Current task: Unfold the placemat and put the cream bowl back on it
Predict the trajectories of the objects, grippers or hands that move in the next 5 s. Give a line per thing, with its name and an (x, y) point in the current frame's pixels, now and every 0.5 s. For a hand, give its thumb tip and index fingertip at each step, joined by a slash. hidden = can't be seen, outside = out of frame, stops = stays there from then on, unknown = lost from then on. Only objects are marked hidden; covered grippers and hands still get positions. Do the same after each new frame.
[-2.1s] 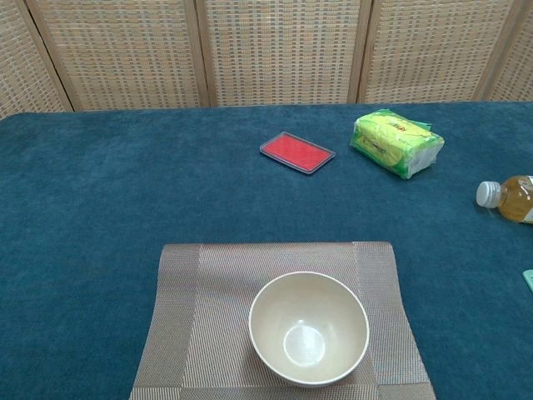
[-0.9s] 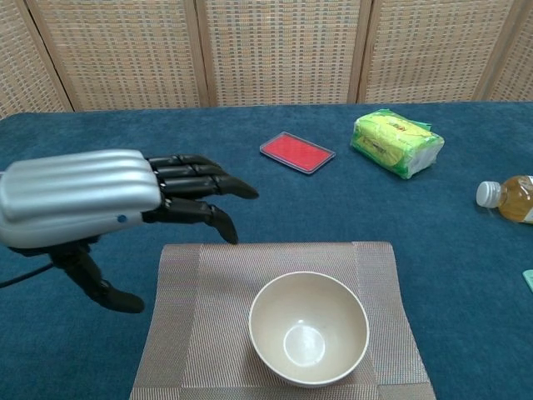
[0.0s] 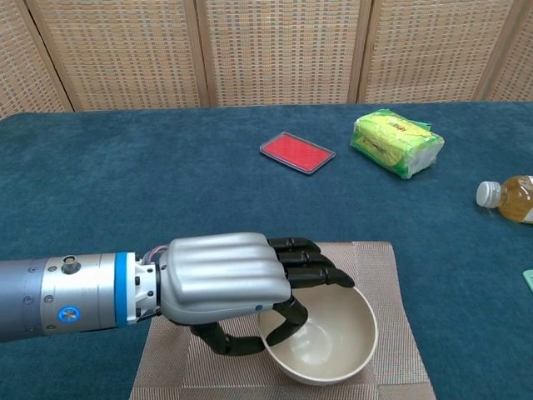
cream bowl: (317, 328) (323, 213) (189, 132) (101, 145) (83, 168) stops
left robot hand: (262, 344)/(268, 342) (271, 237)/(276, 233) (159, 156)/(163, 147) (81, 163)/(89, 137) (64, 175)/(87, 112) (100, 193)/(139, 138) (96, 373)/(152, 330) (104, 398)/(172, 394) (133, 398)/(187, 398) (135, 398)/(184, 398) (130, 398)/(178, 398)

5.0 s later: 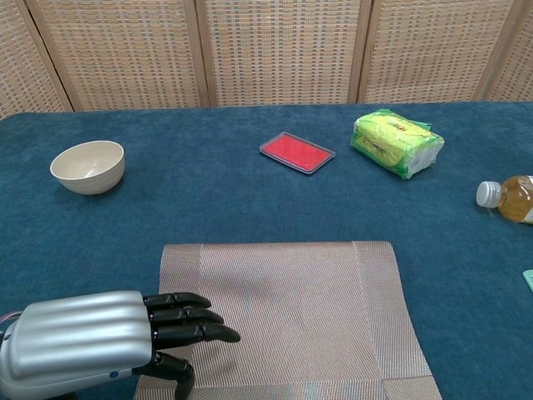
brown woven placemat: (283, 324) (290, 323) (296, 321) (295, 299) (289, 265) (285, 281) (286, 283) (286, 283) (286, 283) (285, 282) (283, 279)
left robot hand: (130, 398)/(178, 398) (158, 398)/(183, 398) (169, 398)/(177, 398) (188, 293)/(192, 290) (196, 140)/(198, 131) (172, 152)/(180, 112) (117, 111)/(99, 30) outside outside outside outside
right robot hand: outside outside outside outside outside outside outside (530, 341)/(414, 244) (485, 375)/(363, 298) (440, 386)/(324, 318) (414, 368)/(318, 314)

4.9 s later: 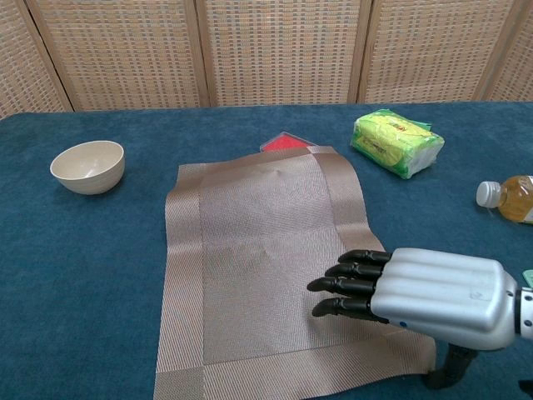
brown woven placemat: (284, 280) (277, 274) (295, 293) (387, 292) (408, 250) (414, 224) stops
left robot hand: outside outside outside outside outside outside (21, 173)/(32, 66) (160, 220)/(216, 162) (234, 243)/(280, 205) (268, 269)/(314, 238) (270, 270)/(314, 240)
right robot hand: (423, 379)/(314, 313) (376, 325)/(334, 315) (383, 330)/(377, 340) (505, 276)/(496, 275) (475, 173)/(467, 170) (479, 86)/(399, 95) outside outside outside outside outside

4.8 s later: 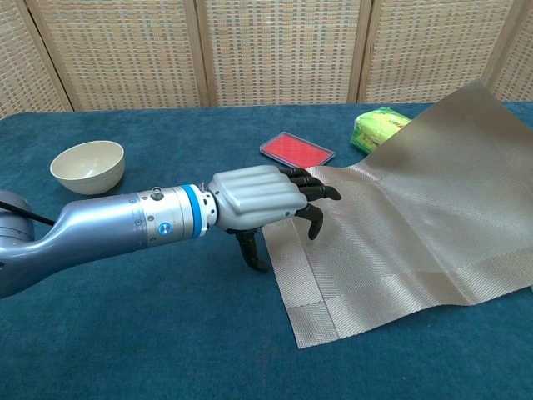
brown woven placemat: (414, 222) (414, 222) (415, 220) (421, 212) (423, 208) (425, 208) (418, 209) (371, 234) (310, 260) (266, 272) (238, 277)
left robot hand: (267, 269)/(311, 238) (274, 271)/(318, 243) (280, 268)/(319, 242) (299, 248)/(324, 235) (305, 242)/(322, 236) (306, 239)/(316, 238) (292, 232)/(299, 233) (220, 232)/(227, 234) (145, 240)/(152, 243) (100, 249)/(107, 253) (75, 257)/(83, 262)

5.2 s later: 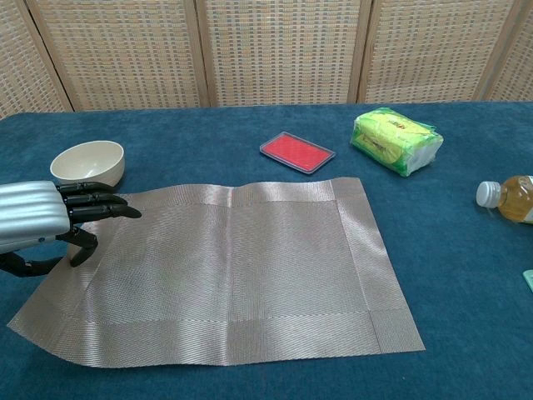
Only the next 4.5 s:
cream bowl: (87, 168) (87, 168) (87, 168) (87, 168) (87, 168) (97, 137) (186, 177) (198, 238) (213, 252) (216, 245)
brown woven placemat: (227, 278) (217, 279) stops
left robot hand: (66, 260)/(73, 264) (37, 287)/(127, 212) (32, 195)/(85, 133) (35, 180)/(59, 149) (66, 190)/(66, 177) (79, 167)/(69, 154) (152, 208)/(144, 193) (155, 253)/(152, 245) (170, 262)/(170, 256) (155, 260)/(231, 218)

